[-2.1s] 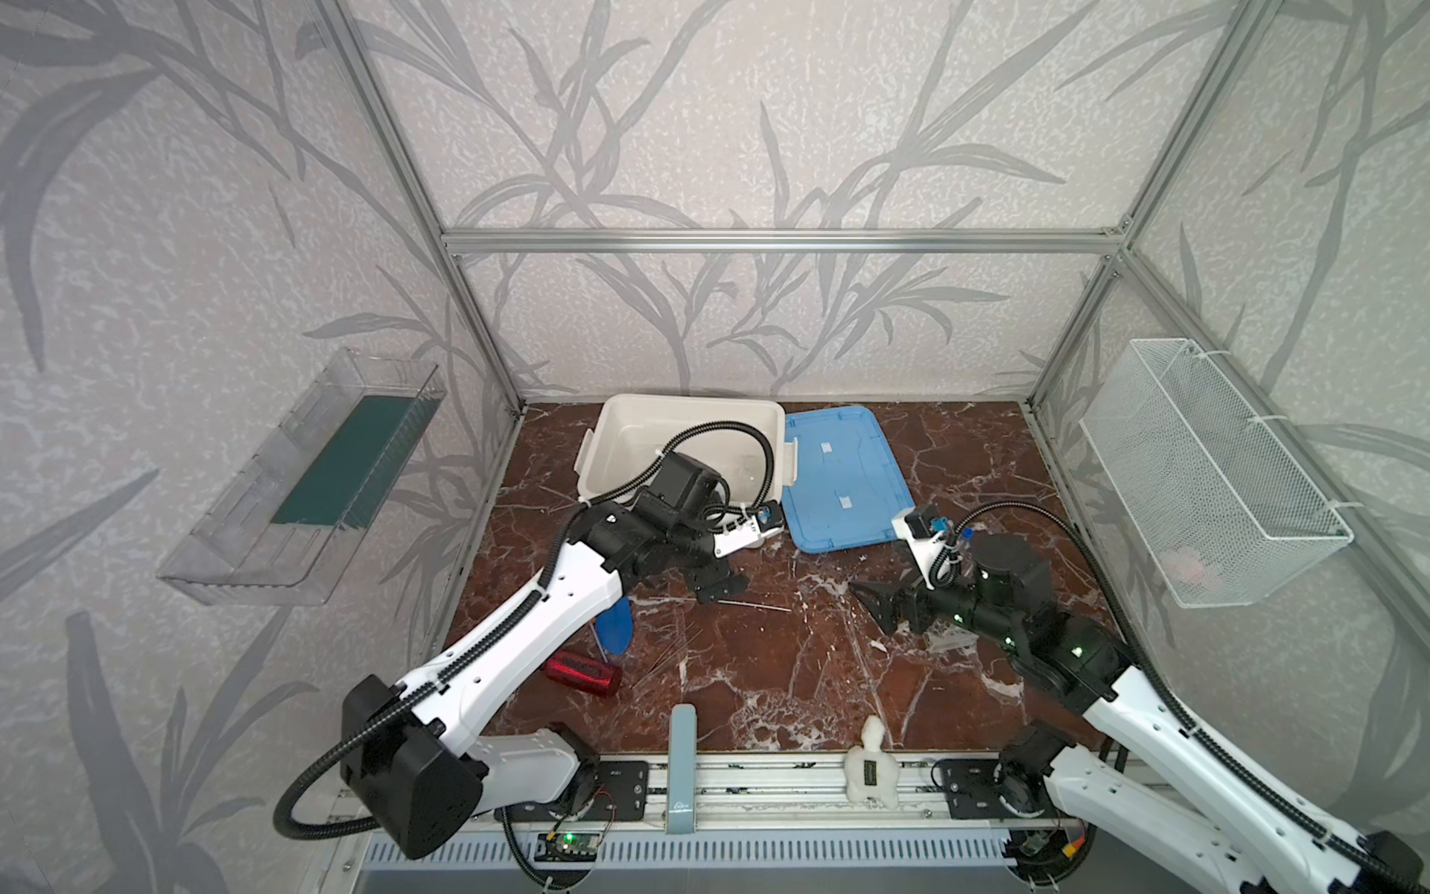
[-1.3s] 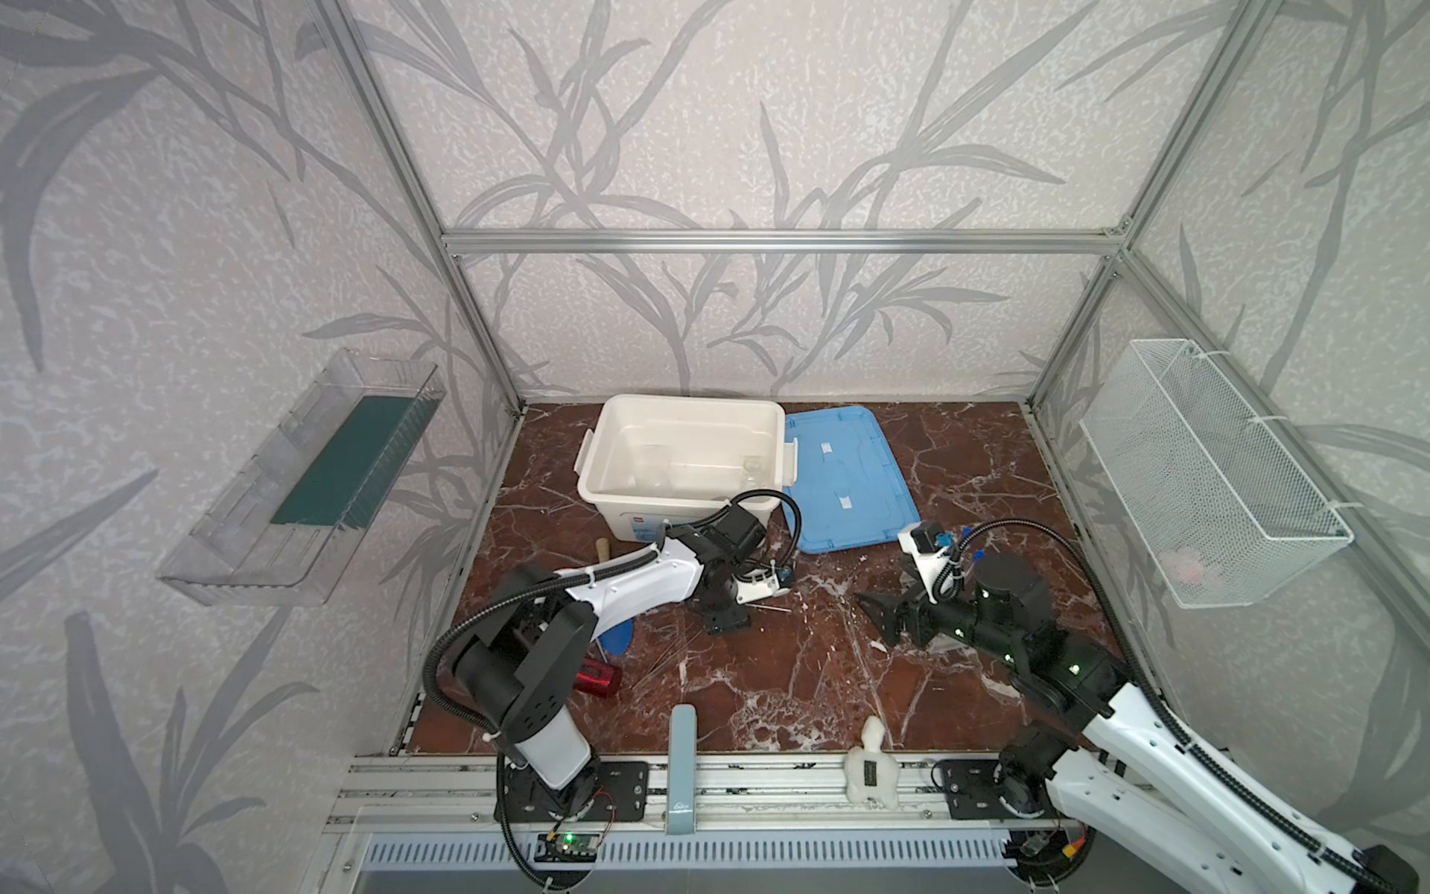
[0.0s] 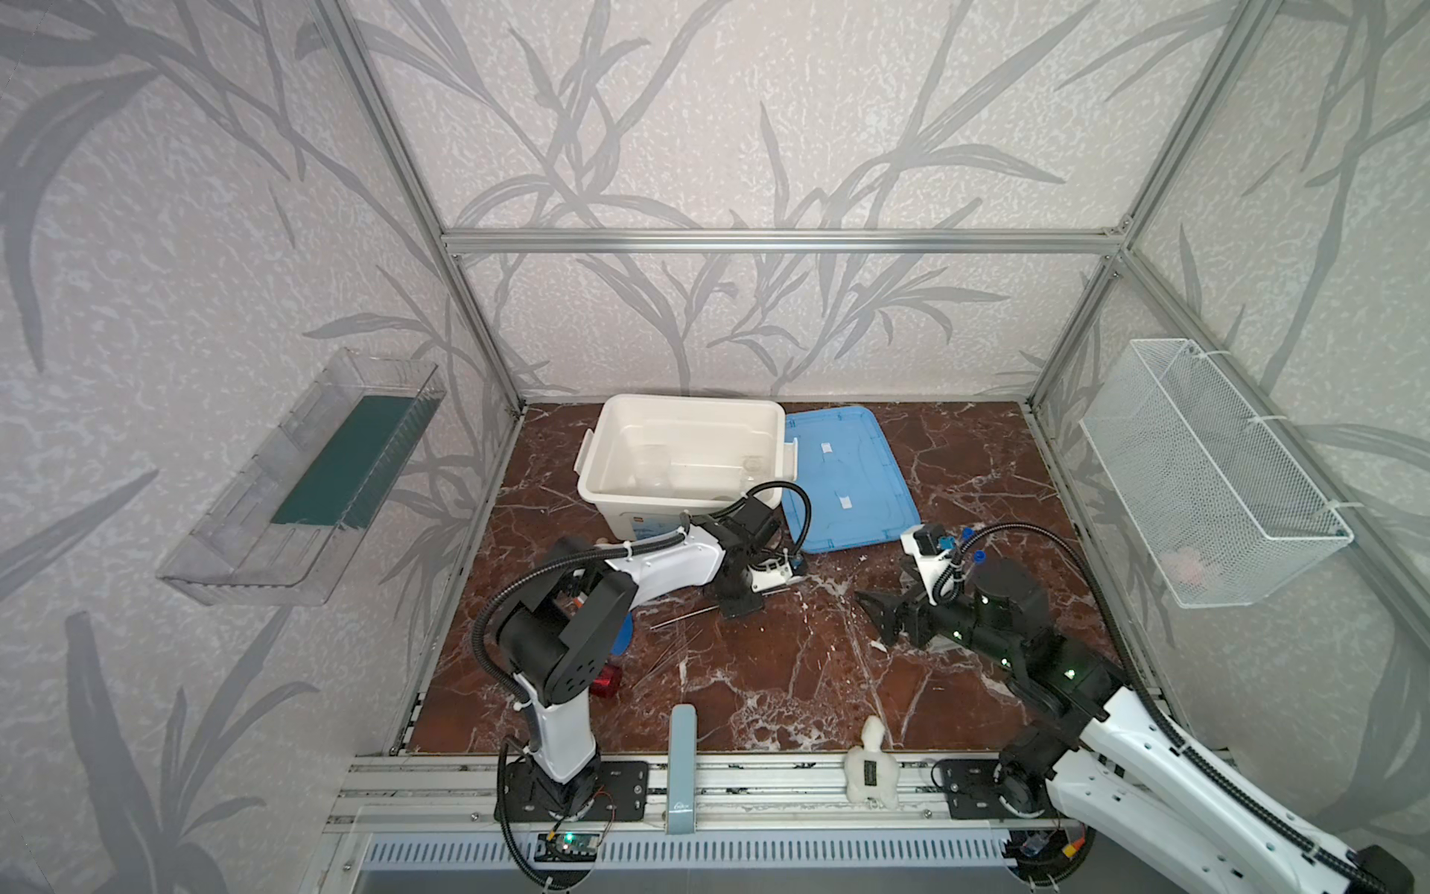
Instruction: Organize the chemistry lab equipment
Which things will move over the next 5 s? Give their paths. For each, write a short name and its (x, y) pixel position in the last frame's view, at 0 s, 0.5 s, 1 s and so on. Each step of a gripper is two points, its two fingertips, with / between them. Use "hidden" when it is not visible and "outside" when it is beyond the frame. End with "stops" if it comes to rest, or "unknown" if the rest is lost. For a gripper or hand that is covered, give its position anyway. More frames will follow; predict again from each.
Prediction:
robot's left gripper: (746, 600)/(746, 601) (752, 588)/(752, 589) (742, 572)/(742, 572) (710, 461)/(710, 462) (708, 474)/(708, 475) (716, 497)/(716, 498) (725, 498)/(725, 499) (728, 493)/(729, 500) (726, 482)/(729, 495) (714, 424)/(730, 458) (666, 463)/(706, 481)
robot's right gripper: (856, 595)/(898, 564) (858, 593)/(901, 563) (857, 588)/(901, 559) (837, 555)/(878, 527) (806, 499)/(846, 470) (804, 505)/(843, 479) (806, 510)/(847, 486) (813, 515)/(855, 491) (813, 514)/(856, 491) (826, 516)/(873, 491) (849, 557)/(895, 530)

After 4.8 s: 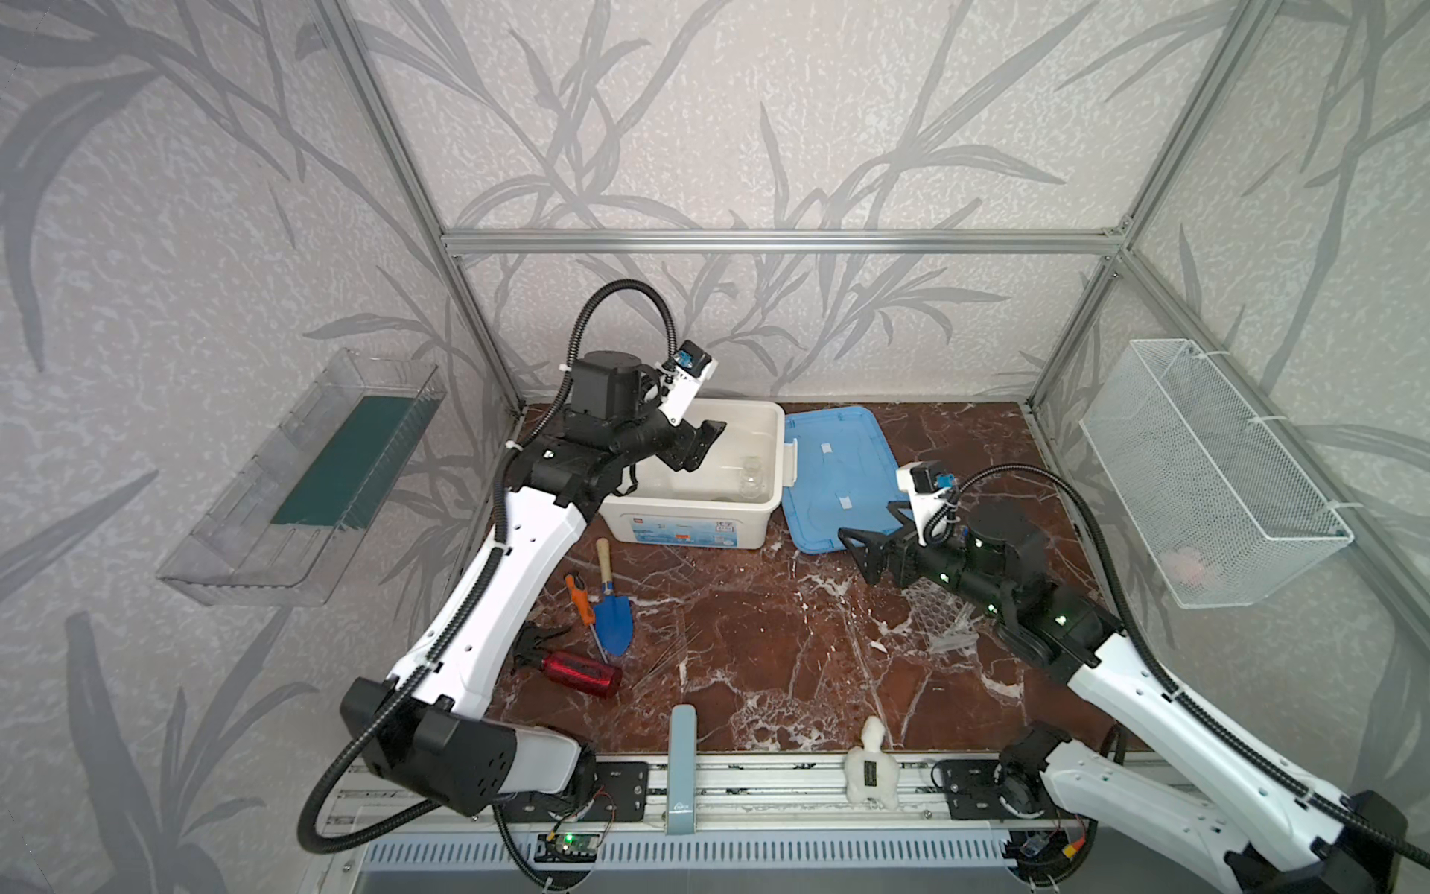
robot's left gripper: (686, 396)/(724, 426) (660, 559)/(702, 572) (651, 627)/(700, 636) (662, 635)/(702, 642) (670, 629)/(693, 633) (677, 610)/(704, 614) (660, 639)/(689, 640) (667, 648)/(679, 648) (670, 641)/(670, 641) (666, 530)/(667, 530) (683, 412)/(684, 413)
robot's right gripper: (840, 532)/(887, 506) (838, 577)/(878, 547) (832, 585)/(868, 554) (832, 587)/(869, 556) (829, 584)/(866, 555) (828, 585)/(866, 556) (826, 586)/(864, 557) (827, 585)/(864, 556) (827, 585)/(864, 557) (799, 528)/(834, 499) (758, 473)/(798, 455)

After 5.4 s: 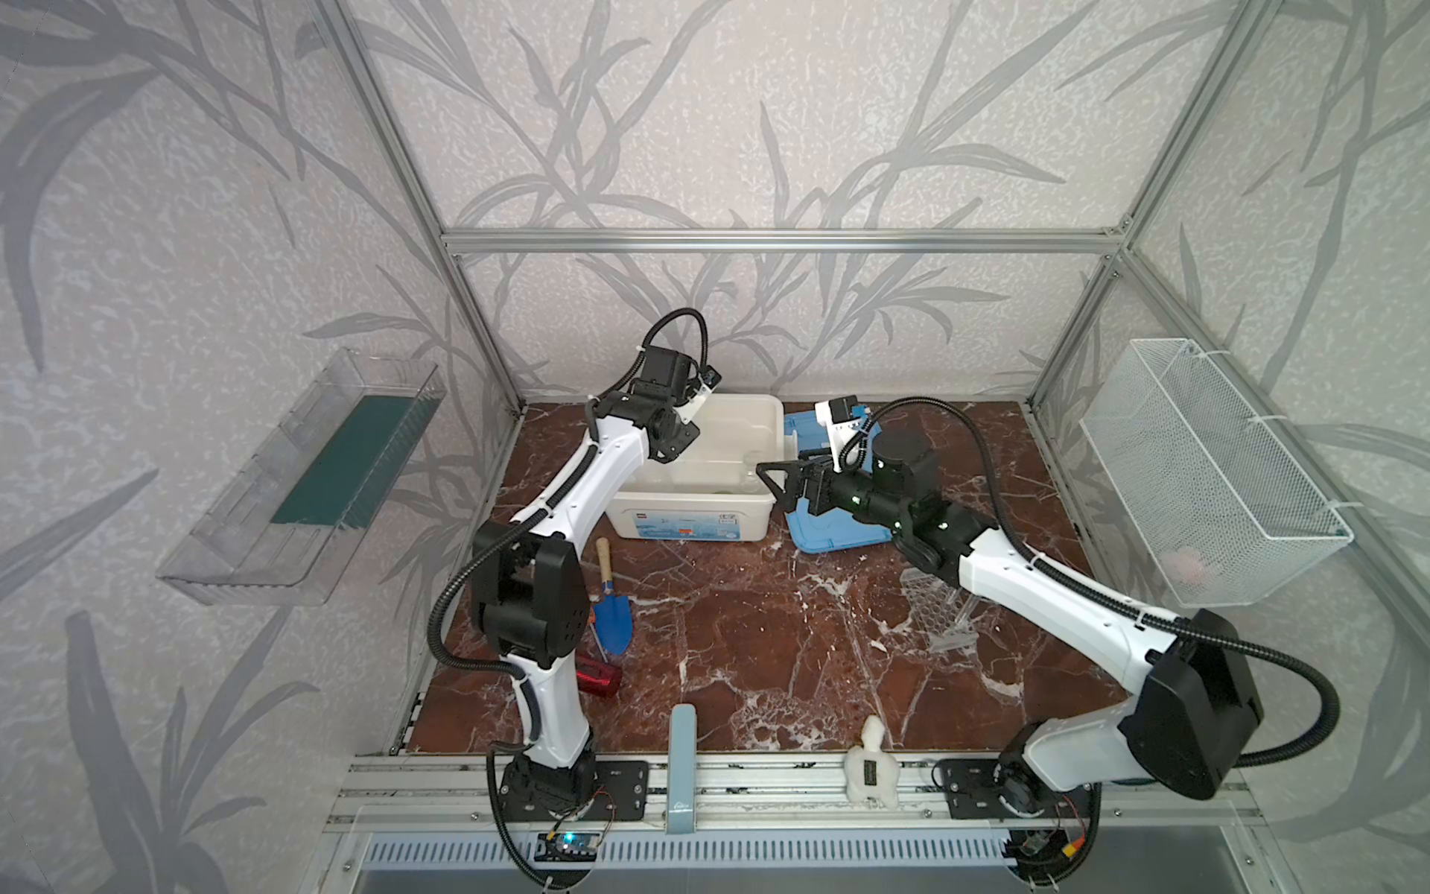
robot's left gripper: (669, 425)/(669, 426) (677, 450)/(677, 451) (680, 452)/(680, 453) (691, 450)/(691, 450) (702, 428)/(703, 429) (727, 440)/(727, 440) (731, 445)/(733, 450) (725, 432)/(732, 450) (714, 382)/(736, 412) (697, 375)/(752, 371) (735, 488)/(780, 474)
robot's right gripper: (759, 467)/(799, 455) (750, 477)/(788, 467) (745, 473)/(783, 461) (750, 476)/(789, 462) (752, 487)/(791, 472) (758, 490)/(796, 477) (760, 489)/(799, 476) (765, 496)/(804, 484) (809, 467)/(852, 461) (865, 428)/(918, 426) (889, 473)/(924, 470)

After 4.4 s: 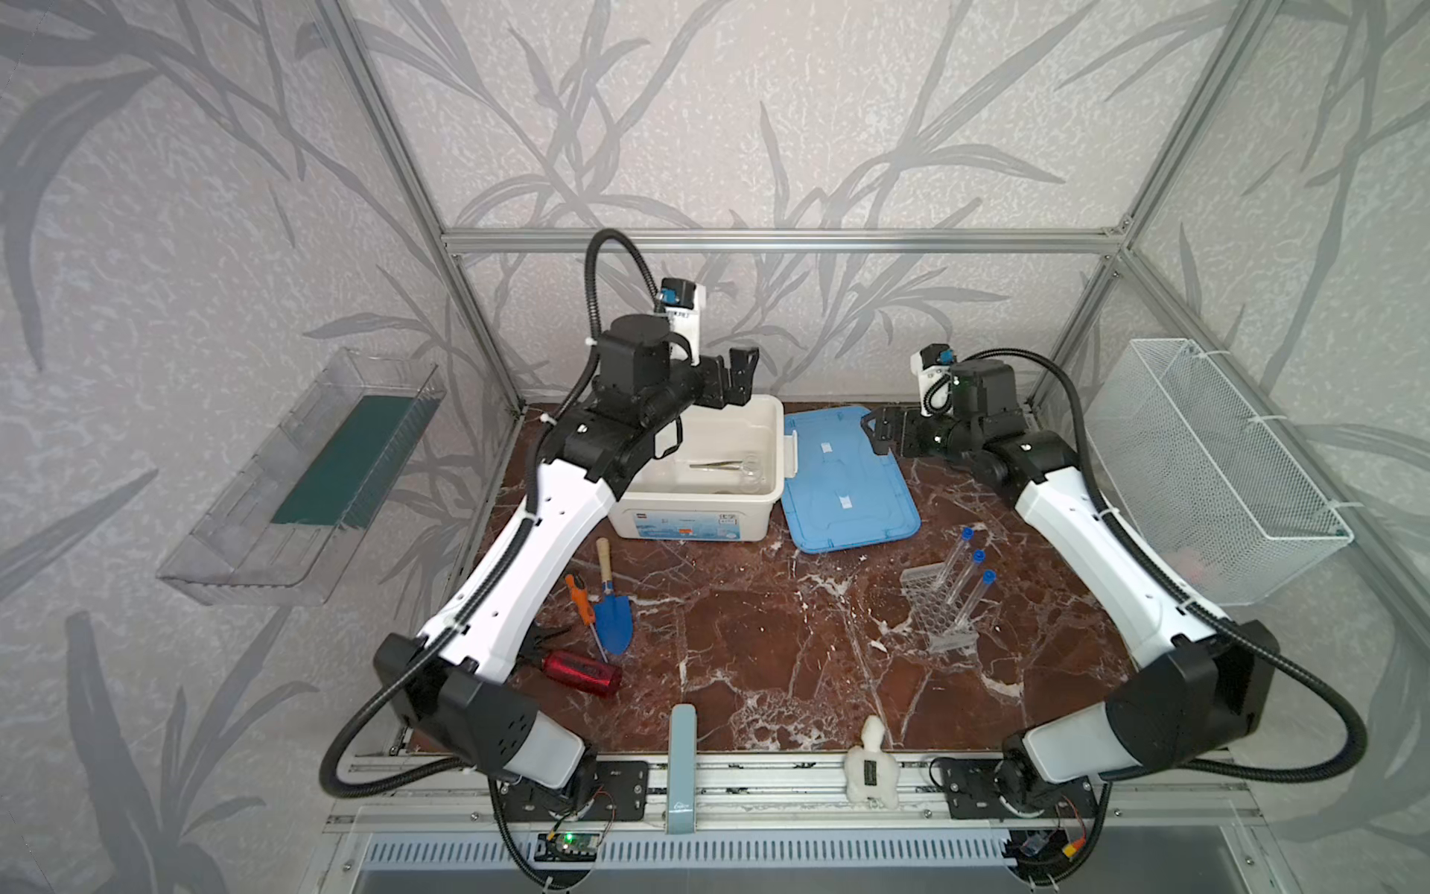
blue plastic lid: (845, 476) (845, 476) (845, 476) (845, 476) (847, 473) (851, 467) (863, 446) (887, 403) (892, 376) (871, 373) (851, 379)
robot's left gripper: (694, 345)/(754, 352) (731, 477)/(777, 462) (743, 530)/(786, 516) (740, 533)/(783, 519) (739, 535)/(781, 521) (734, 535)/(775, 519) (738, 532)/(778, 515) (754, 519)/(790, 505) (775, 487)/(809, 484) (811, 474)/(827, 478) (797, 474)/(804, 475)
robot's right gripper: (864, 421)/(917, 420) (886, 475)/(925, 472) (889, 476)/(911, 472) (897, 488)/(908, 486) (898, 487)/(900, 486) (910, 466)/(913, 465) (931, 452)/(934, 452) (967, 431)/(970, 430) (985, 406)/(988, 406) (943, 432)/(946, 432) (905, 435)/(916, 438)

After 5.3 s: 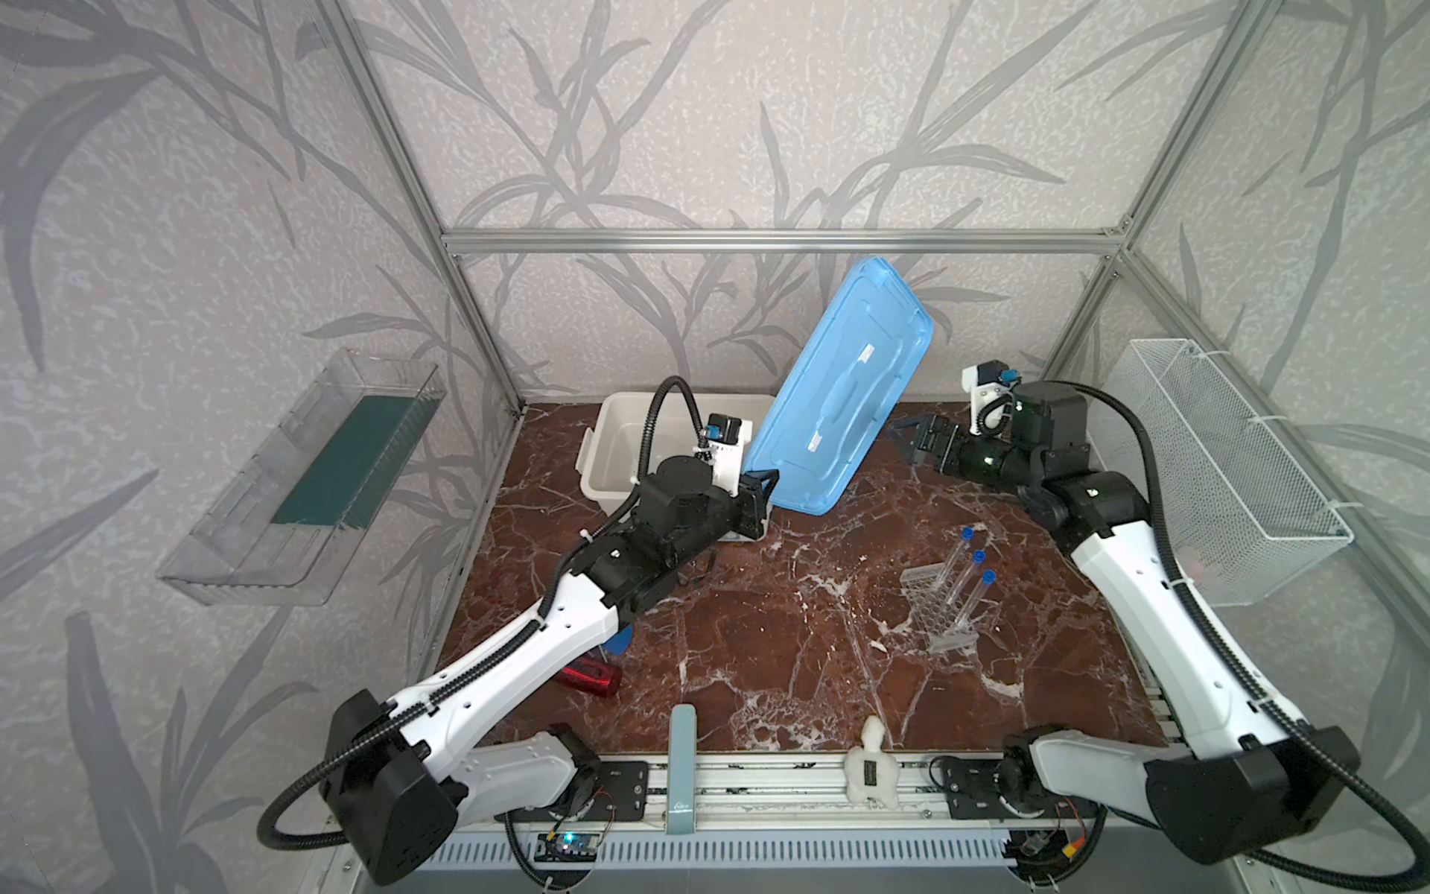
blue plastic lid: (840, 387) (843, 387) (839, 417) (829, 431) (807, 444) (784, 449) (777, 436) (757, 425) (735, 420) (719, 420) (694, 440)
robot's left gripper: (768, 471)/(777, 473) (753, 432)/(762, 438) (738, 455)/(744, 463) (730, 471)/(736, 479) (735, 492)/(752, 511) (730, 515)/(760, 541) (713, 526)/(760, 558) (668, 481)/(728, 496) (647, 467)/(699, 459) (591, 477)/(639, 456) (564, 462)/(613, 441)
robot's right gripper: (890, 428)/(934, 441) (990, 355)/(1013, 386) (986, 341)/(998, 377) (911, 375)/(928, 404) (888, 407)/(895, 420) (864, 403)/(866, 411) (851, 383)/(852, 390) (839, 377)/(841, 384) (819, 385)/(820, 392) (803, 388)/(806, 395) (782, 412)/(785, 420)

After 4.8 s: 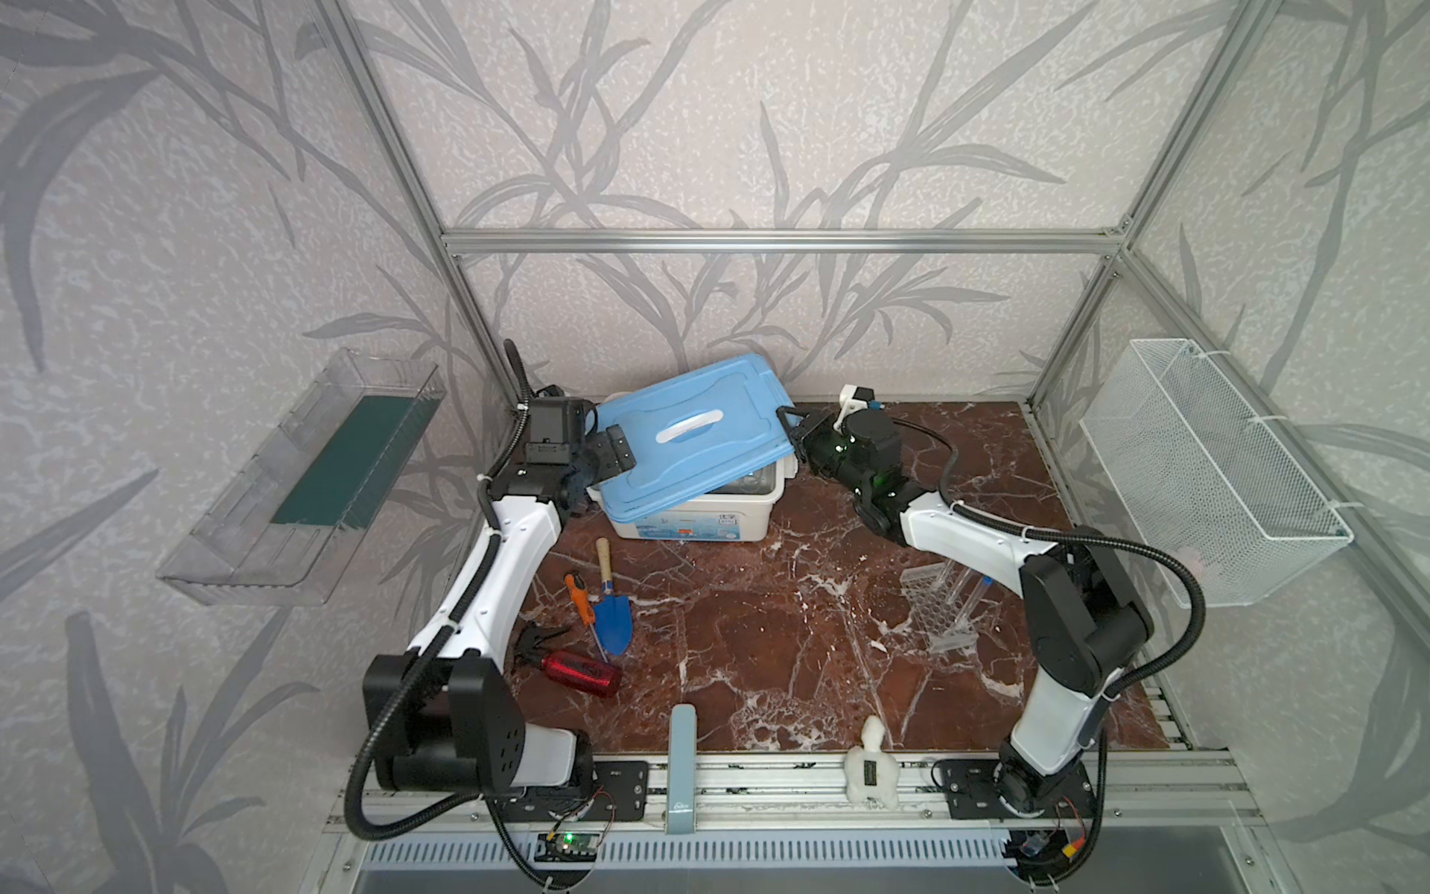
robot's left gripper: (569, 465)/(620, 444) (573, 450)/(615, 433) (585, 442)/(621, 426) (591, 433)/(620, 417) (595, 433)/(623, 416) stops
robot's right gripper: (782, 408)/(785, 415) (777, 439)/(789, 452) (761, 438)/(783, 449) (750, 449)/(774, 459) (752, 472)/(778, 478) (755, 494)/(782, 499) (765, 487)/(794, 491) (776, 464)/(806, 468) (778, 454)/(806, 458) (782, 449)/(798, 452) (784, 443)/(800, 446)

